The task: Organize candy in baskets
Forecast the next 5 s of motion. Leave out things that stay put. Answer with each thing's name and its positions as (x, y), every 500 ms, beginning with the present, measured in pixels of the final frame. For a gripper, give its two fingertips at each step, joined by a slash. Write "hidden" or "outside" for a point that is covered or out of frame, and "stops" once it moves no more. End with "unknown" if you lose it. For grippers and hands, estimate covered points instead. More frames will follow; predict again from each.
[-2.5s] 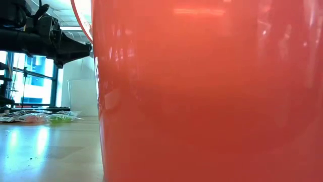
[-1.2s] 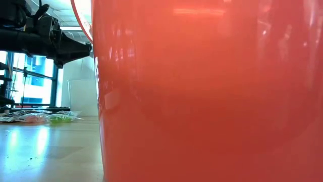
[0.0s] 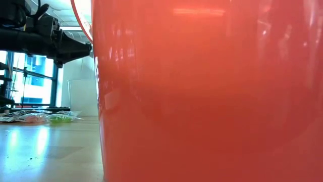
robot's left gripper: (90, 54)/(90, 49) (90, 46)/(90, 41) (89, 35)/(88, 29) (88, 23)/(88, 17) (100, 19)/(102, 14) (104, 39)/(107, 35) (88, 57)/(91, 52) (75, 70)/(72, 69) (67, 90)/(62, 90) (69, 104)/(64, 106) (71, 114)/(67, 115)

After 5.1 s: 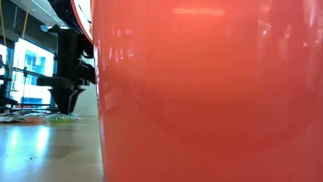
teal candy in clear wrapper: (69, 115) (71, 116) (73, 116) (78, 92) (83, 68) (87, 48) (89, 61) hidden hidden hidden hidden
robot's left gripper: (71, 114)/(67, 116) (71, 120)/(67, 123) (71, 121)/(70, 121) (85, 90)/(85, 90) (105, 38)/(105, 38) (88, 48)/(88, 48) (91, 62)/(91, 62) (90, 64)/(93, 64) (87, 59)/(89, 56) (84, 45)/(86, 41) (63, 77)/(65, 76)

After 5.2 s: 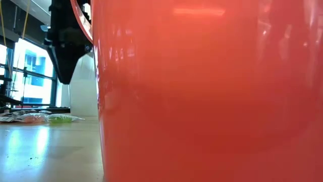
green candy in clear wrapper: (62, 119) (62, 119) (62, 118) (61, 118) (59, 111) (81, 57) hidden hidden hidden hidden hidden
robot's left gripper: (65, 83)/(67, 84) (68, 95)/(73, 98) (62, 111)/(68, 115) (61, 121)/(67, 124) (62, 118)/(63, 118) (90, 55)/(91, 55) (102, 30)/(103, 30) (98, 46)/(98, 46) (93, 58)/(95, 58) (92, 59)/(96, 59) (97, 54)/(102, 53)

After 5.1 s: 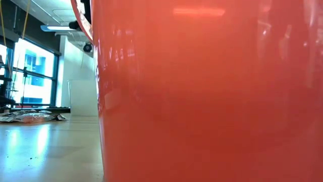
pink wrapped candy: (42, 114) (42, 114) (42, 114) (42, 114) (42, 114) (42, 114) (42, 114) (44, 111) (47, 106) (59, 76) (74, 41)
dark brown candy bar: (52, 117) (52, 117) (52, 117) (52, 117) (52, 117) (52, 117) (52, 117) (55, 117) (62, 117) stops
robot's left gripper: (98, 51)/(103, 50) (86, 44)/(93, 43) (52, 50)/(58, 51) (35, 74)/(40, 75) (33, 99)/(39, 99) (39, 112)/(44, 112) (39, 120)/(45, 120) (43, 121)/(44, 121) (48, 111)/(48, 111) (63, 64)/(63, 64) (78, 44)/(78, 44)

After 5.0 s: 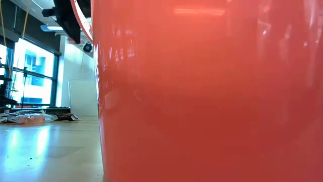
pink wrapped candy: (74, 41) (86, 56) (88, 66) hidden hidden hidden hidden hidden hidden hidden hidden
robot's left gripper: (78, 44)/(78, 44) (90, 59)/(90, 59) (90, 70)/(93, 70) (76, 68)/(79, 68) (52, 47)/(55, 47) (45, 66)/(51, 65) (32, 76)/(45, 78) (25, 76)/(28, 79) (20, 82)/(11, 83) (31, 82)/(24, 81) (33, 98)/(30, 100)

